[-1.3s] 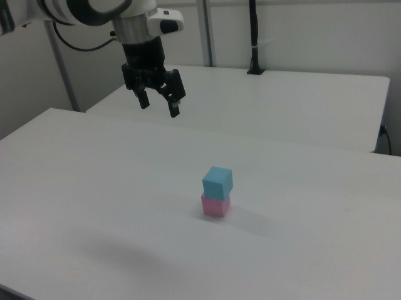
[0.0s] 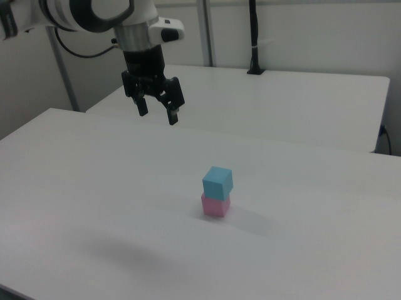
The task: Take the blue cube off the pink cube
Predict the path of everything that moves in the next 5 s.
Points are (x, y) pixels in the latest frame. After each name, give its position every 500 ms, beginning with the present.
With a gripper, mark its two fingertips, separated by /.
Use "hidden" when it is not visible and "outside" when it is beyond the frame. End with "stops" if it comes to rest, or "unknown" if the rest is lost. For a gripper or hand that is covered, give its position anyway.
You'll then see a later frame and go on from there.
blue cube: (218, 183) (218, 183) (218, 183) (224, 183) (235, 183) (247, 182) (258, 188) (269, 203) (279, 216) stops
black robot gripper: (143, 115)/(173, 124) (168, 139)/(203, 143) (188, 162)/(220, 167) (204, 174)/(233, 181) (217, 174)/(243, 183) (231, 174)/(254, 185) (243, 180)/(266, 191) (252, 195)/(280, 204) (256, 205)/(289, 213) (212, 170)/(242, 180) (167, 136)/(196, 147)

